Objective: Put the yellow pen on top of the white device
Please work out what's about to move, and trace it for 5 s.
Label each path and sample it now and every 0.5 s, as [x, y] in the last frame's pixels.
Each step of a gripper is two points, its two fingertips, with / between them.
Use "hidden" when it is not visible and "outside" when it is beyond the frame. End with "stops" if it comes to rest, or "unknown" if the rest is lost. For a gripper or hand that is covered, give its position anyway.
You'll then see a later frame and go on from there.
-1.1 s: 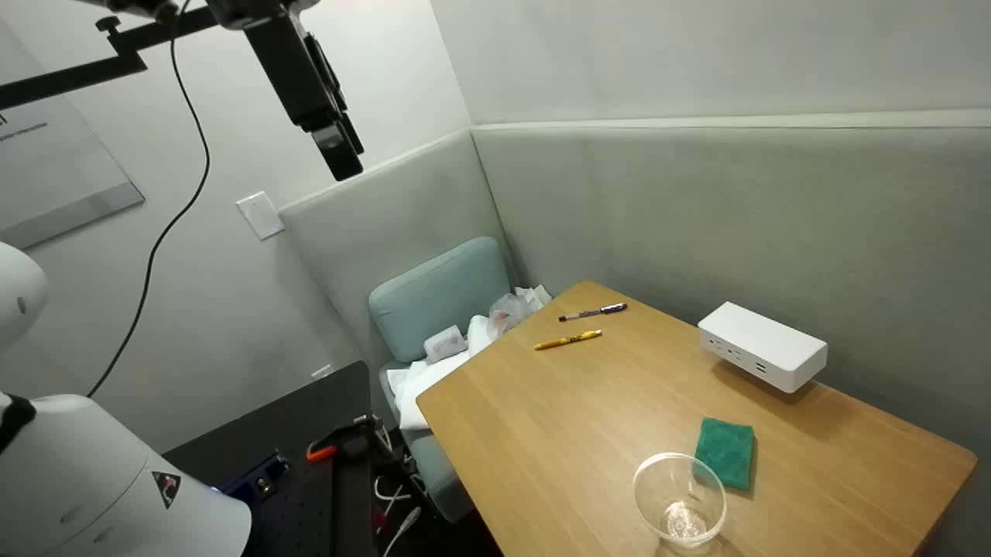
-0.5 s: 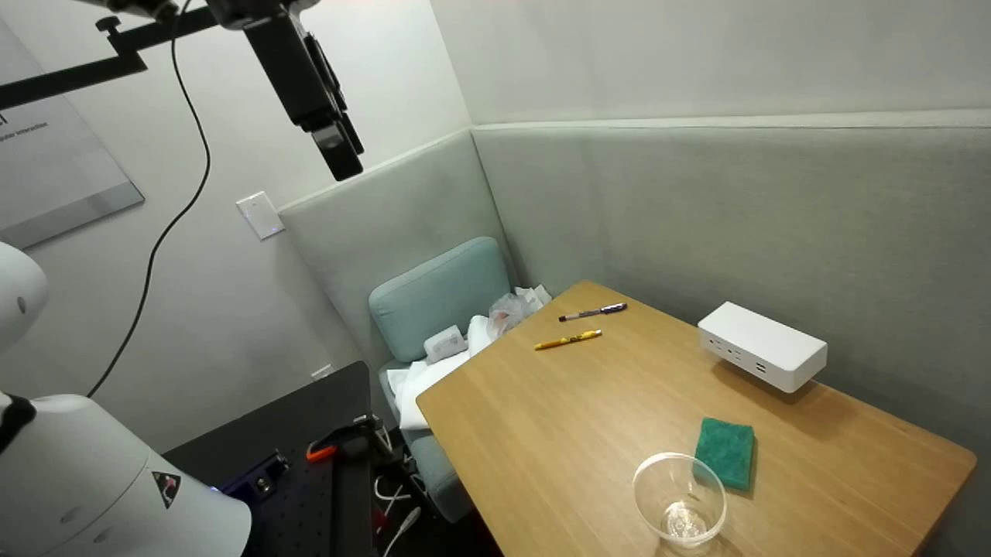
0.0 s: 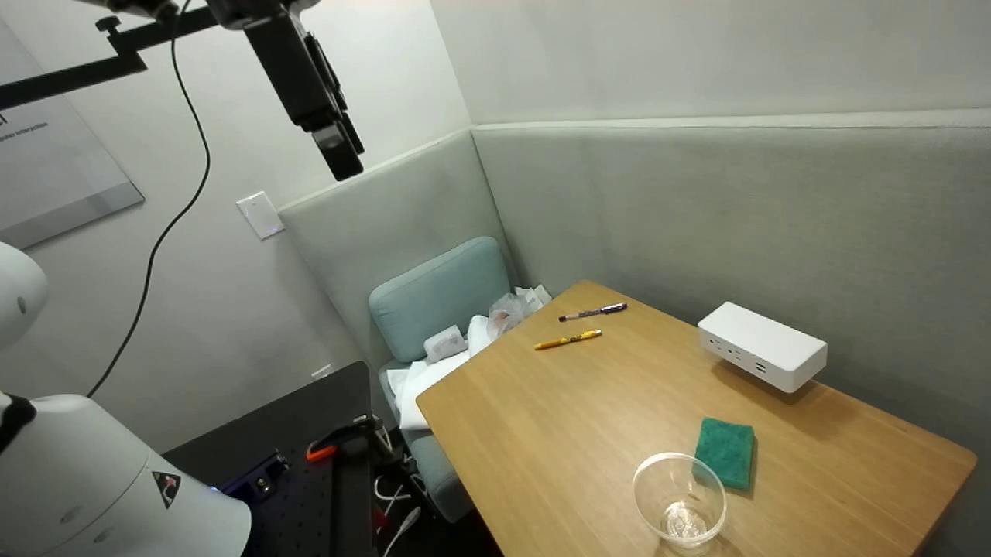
gripper: [356, 172]/[356, 154] [424, 184]/[409, 164] [482, 227]/[466, 203] [500, 258]/[485, 232] [511, 278]/[496, 249] [529, 316]/[517, 286] [555, 333]/[546, 304] [576, 350]/[566, 321] [580, 356]/[570, 328] [581, 346]/[576, 333] [580, 336]/[578, 331]

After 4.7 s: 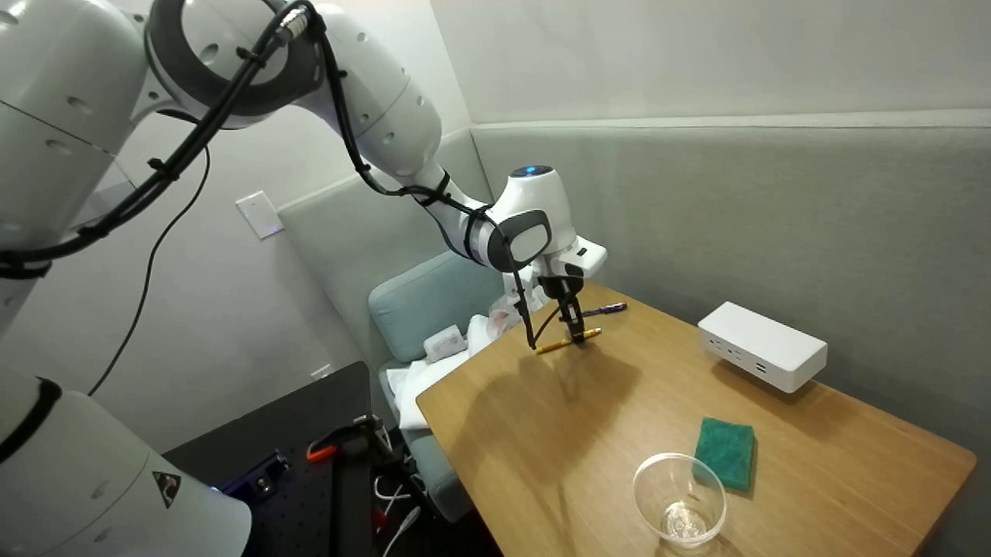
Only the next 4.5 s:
yellow pen: [570, 340] [581, 327] [649, 319] [676, 327] [729, 326] [749, 316] [751, 325] stops
gripper: [580, 339]/[578, 334] [588, 327]/[587, 322] [663, 320]/[663, 313] [693, 330]/[694, 321] [742, 331]/[745, 322] [763, 323]/[768, 314] [762, 331]/[767, 323] [758, 340]/[774, 315] [751, 324]/[779, 273] [725, 285]/[744, 229]

